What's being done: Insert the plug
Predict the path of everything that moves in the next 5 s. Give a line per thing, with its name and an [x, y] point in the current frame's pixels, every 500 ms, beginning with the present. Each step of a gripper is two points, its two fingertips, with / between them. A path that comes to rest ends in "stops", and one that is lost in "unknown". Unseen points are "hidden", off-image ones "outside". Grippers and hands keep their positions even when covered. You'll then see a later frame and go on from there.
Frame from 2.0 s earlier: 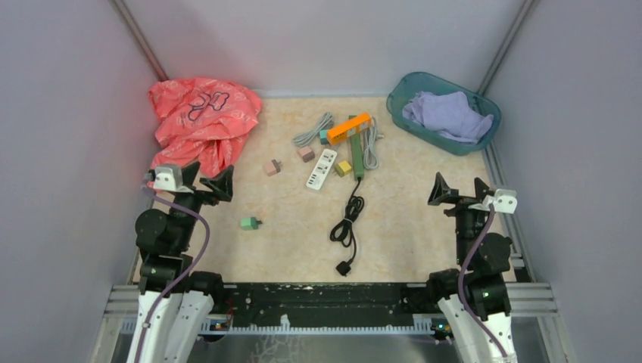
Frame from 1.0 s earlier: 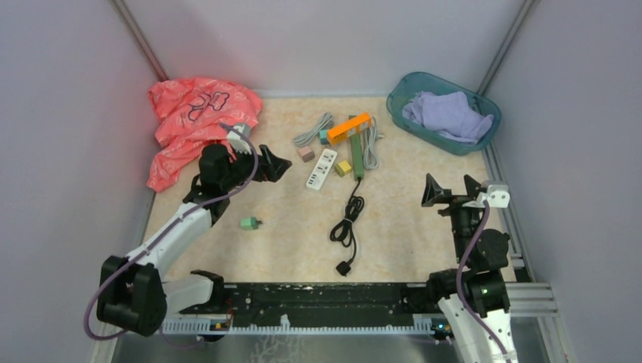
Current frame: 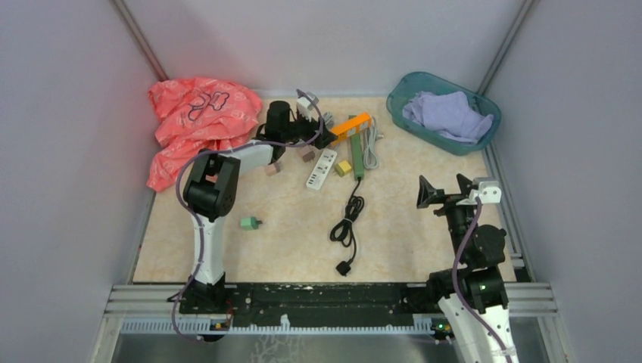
orange power strip: [349, 128] [352, 128] [358, 135] [363, 139] [353, 145] [326, 131] [301, 126] [304, 141] [323, 158] [342, 180] [332, 199]
dark green power strip: [356, 147] [356, 147] [356, 147] [356, 147] [356, 147] [356, 147] [357, 146] [363, 134] stops
coiled black power cord: [347, 226] [347, 226] [347, 226] [347, 226] [347, 226] [347, 226] [353, 223] [388, 205] [413, 202] [414, 202] hidden
bundled grey power cord: [371, 145] [371, 145] [377, 150] [392, 154] [381, 165] [355, 149] [331, 142] [335, 161] [356, 182] [387, 203] [391, 215]
robot's left gripper: [323, 127]/[337, 137] [341, 134]/[345, 138] [350, 141]/[354, 144] [351, 142]/[354, 145] [340, 149]/[343, 152] [312, 132]/[317, 135] [287, 130]/[293, 131] [290, 146]/[296, 148] [316, 161]/[319, 163] [325, 191]/[328, 192] [315, 213]/[320, 213]
robot's right gripper: [423, 174]/[457, 173] [420, 175]/[455, 173] [417, 176]/[451, 173] [405, 173]/[434, 169] [388, 179]/[412, 176] [330, 211]/[350, 199] [322, 234]/[342, 223] [372, 194]/[397, 199] [388, 175]/[414, 180] [386, 175]/[411, 177] [358, 201]/[380, 196]

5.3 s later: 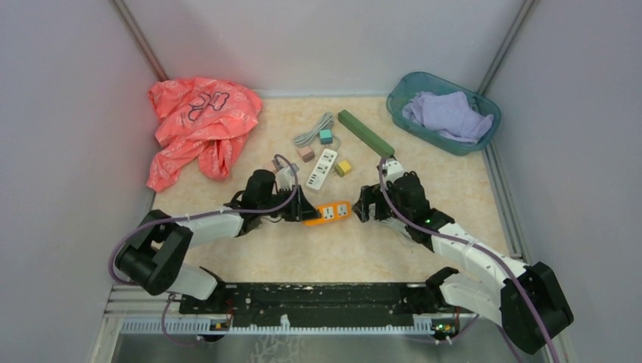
light green plug adapter: hidden [250, 224] [250, 224] [250, 224] [250, 224] [250, 224] [250, 224] [250, 224] [249, 222] hidden [286, 190]
robot's left gripper: [314, 214]/[319, 214] [299, 216]/[311, 215] [291, 206]/[306, 205] [260, 197]/[283, 193] [235, 218]/[258, 201] [234, 235]/[253, 213] [243, 233]/[256, 217] [245, 230]/[255, 219] [250, 224]/[256, 219] [256, 217]/[264, 213] [280, 195]/[287, 195]
robot's right gripper: [353, 207]/[374, 200] [352, 208]/[373, 201] [351, 210]/[372, 202] [349, 210]/[370, 202] [348, 210]/[368, 200] [348, 210]/[368, 200] [348, 210]/[368, 200] [346, 212]/[366, 200] [347, 213]/[366, 202] [347, 213]/[366, 203] [343, 201]/[363, 191]

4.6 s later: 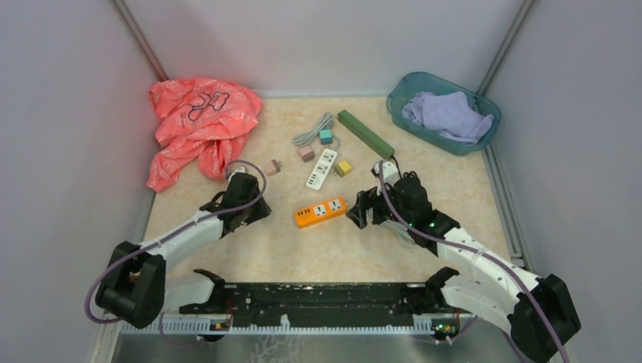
light green plug adapter: hidden [286, 190] [308, 189] [319, 197] [324, 199] [326, 199] [330, 197] [334, 202] stops
robot's left gripper: [262, 212]/[269, 209] [290, 195]/[296, 197] [309, 190]/[315, 197] [323, 194]/[327, 202] [328, 194]/[332, 203] [330, 194]/[334, 202] [313, 191]/[325, 207] [289, 198]/[305, 204] [286, 202]/[300, 204] [291, 204]/[302, 205] [294, 208]/[304, 209]
robot's right gripper: [346, 213]/[366, 202] [341, 200]/[361, 190] [333, 191]/[353, 182] [322, 195]/[341, 186] [319, 200]/[334, 192] [322, 198]/[332, 194] [327, 195]/[337, 190] [330, 201]/[341, 196] [333, 206]/[343, 201] stops

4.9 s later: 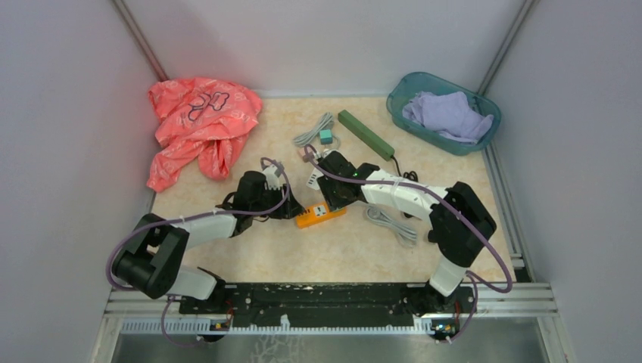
robot's left gripper: [293, 208]/[304, 209] [297, 210]/[304, 211] [298, 211]/[304, 211] [299, 212]/[304, 212] [303, 215]/[308, 215] [300, 214]/[306, 215] [291, 209]/[303, 210] [281, 191]/[296, 192] [263, 172]/[280, 169] [259, 168]/[277, 162] [262, 168]/[279, 162]
robot's right gripper: [331, 206]/[341, 202] [331, 206]/[342, 202] [330, 206]/[341, 201] [331, 207]/[341, 202] [332, 209]/[342, 203] [330, 209]/[340, 203] [327, 206]/[337, 200] [324, 204]/[341, 194] [332, 200]/[353, 189] [344, 194]/[368, 185] [345, 192]/[369, 184]

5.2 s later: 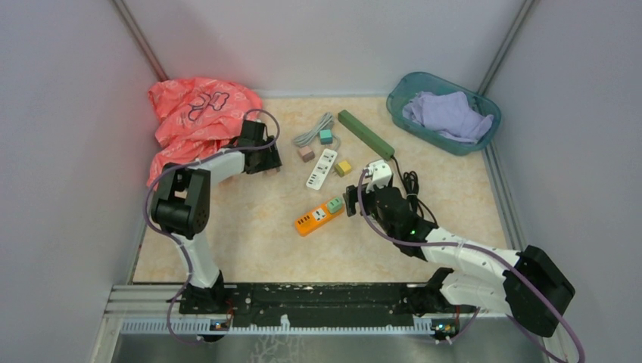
pink plug adapter: [272, 167] [271, 171] [283, 177] [304, 179] [315, 180] [318, 178] [319, 176] [322, 181] [322, 185] stops
robot's left gripper: [263, 168]/[279, 164] [265, 172]/[278, 169] [279, 172]/[292, 173] [295, 172]/[308, 178] [311, 173]/[322, 185] [317, 172]/[327, 185] [316, 171]/[326, 184] [311, 172]/[324, 191] [301, 166]/[312, 184] [311, 175]/[317, 186] [315, 183]/[319, 190]
robot's right gripper: [345, 193]/[369, 185] [343, 194]/[366, 185] [336, 192]/[358, 182] [337, 186]/[358, 179] [330, 175]/[345, 170] [323, 179]/[332, 176] [323, 177]/[326, 175] [330, 180]/[332, 178] [328, 185]/[329, 181] [327, 187]/[327, 183] [324, 190]/[324, 186]

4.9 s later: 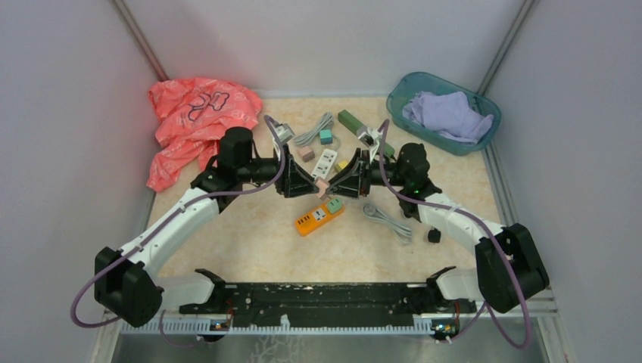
pink plug adapter: [321, 188] [319, 188] [318, 193] [316, 198] [316, 205] [317, 208] [317, 212] [318, 212] hidden hidden hidden
robot's left gripper: [313, 180]/[318, 188] [318, 186]/[319, 191] [316, 188]/[317, 193] [315, 191]/[319, 196] [317, 200]/[322, 204] [316, 204]/[322, 208] [314, 208]/[320, 212] [316, 208]/[321, 212] stops
robot's right gripper: [326, 189]/[326, 184] [323, 192]/[323, 187] [322, 194]/[323, 187] [334, 190]/[342, 181] [346, 198]/[357, 194] [354, 201]/[365, 199] [352, 203]/[362, 202] stops

